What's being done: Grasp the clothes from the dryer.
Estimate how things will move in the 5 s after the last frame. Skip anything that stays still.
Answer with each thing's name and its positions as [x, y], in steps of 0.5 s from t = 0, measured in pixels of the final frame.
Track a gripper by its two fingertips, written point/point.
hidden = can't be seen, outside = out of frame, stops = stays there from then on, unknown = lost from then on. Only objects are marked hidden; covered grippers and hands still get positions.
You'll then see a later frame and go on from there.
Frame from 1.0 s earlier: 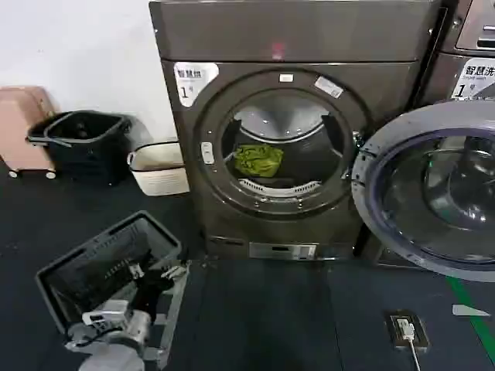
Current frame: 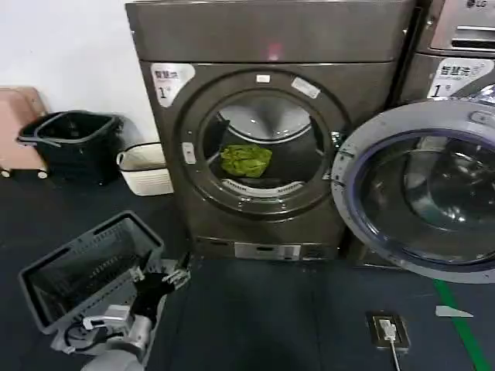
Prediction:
light grey garment: [254, 185] [246, 185] [235, 185] [225, 185] [223, 185] [222, 192] [222, 200] [221, 209] [222, 216] stops
black two-finger gripper: [150, 251]/[189, 251] [152, 250]/[189, 251] [154, 249]/[192, 250] [157, 245]/[194, 247] [158, 242]/[196, 244] [159, 239]/[197, 243] [159, 237]/[197, 242] [159, 237]/[197, 243] [160, 237]/[199, 242] [167, 225]/[204, 232] [183, 184]/[216, 192]

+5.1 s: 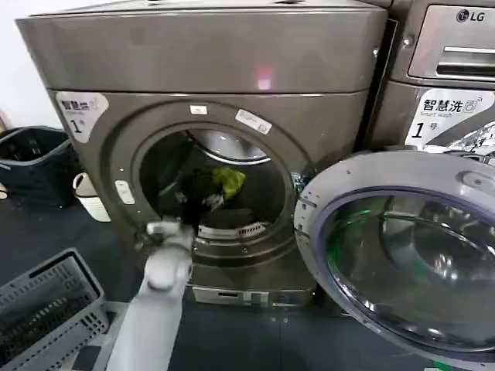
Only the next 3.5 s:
light grey garment: [224, 220] [224, 220] [224, 220] [224, 220] [233, 208] [235, 188] [226, 167] [218, 168]
black two-finger gripper: [186, 176]/[218, 184] [191, 176]/[216, 181] [196, 175]/[214, 177] [201, 175]/[212, 174] [213, 187]/[221, 190] [218, 179]/[225, 184] [210, 157]/[218, 160] [203, 158]/[210, 159]

